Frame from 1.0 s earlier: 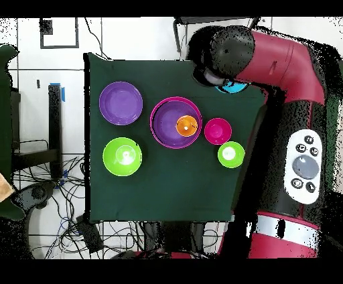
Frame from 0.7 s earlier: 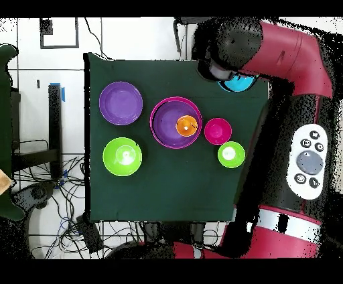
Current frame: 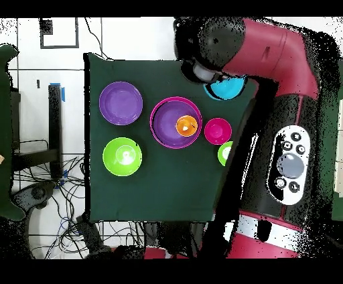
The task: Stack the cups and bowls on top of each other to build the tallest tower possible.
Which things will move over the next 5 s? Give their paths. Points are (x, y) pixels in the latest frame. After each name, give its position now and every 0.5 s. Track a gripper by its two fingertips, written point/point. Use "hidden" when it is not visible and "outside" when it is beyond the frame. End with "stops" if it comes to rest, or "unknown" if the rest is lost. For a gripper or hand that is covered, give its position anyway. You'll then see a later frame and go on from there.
blue bowl: (225, 79) (202, 89) (191, 94) (192, 100) (195, 104) (196, 108) (190, 110) hidden hidden hidden hidden
gripper: (215, 66)/(215, 66) (194, 74)/(194, 74) (182, 81)/(182, 81) (184, 89)/(184, 89) (187, 95)/(187, 95) (188, 101)/(188, 101) (184, 104)/(184, 104) (182, 105)/(182, 105) (185, 107)/(185, 107) (184, 117)/(184, 117) (175, 128)/(175, 128)

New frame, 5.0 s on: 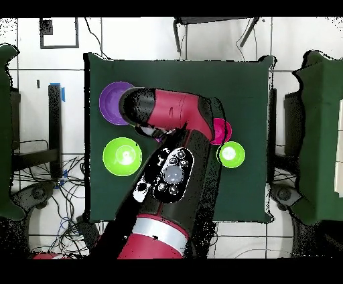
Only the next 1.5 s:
gripper: (174, 129)/(174, 129) (176, 127)/(176, 127) (180, 128)/(180, 128) (183, 128)/(183, 128)

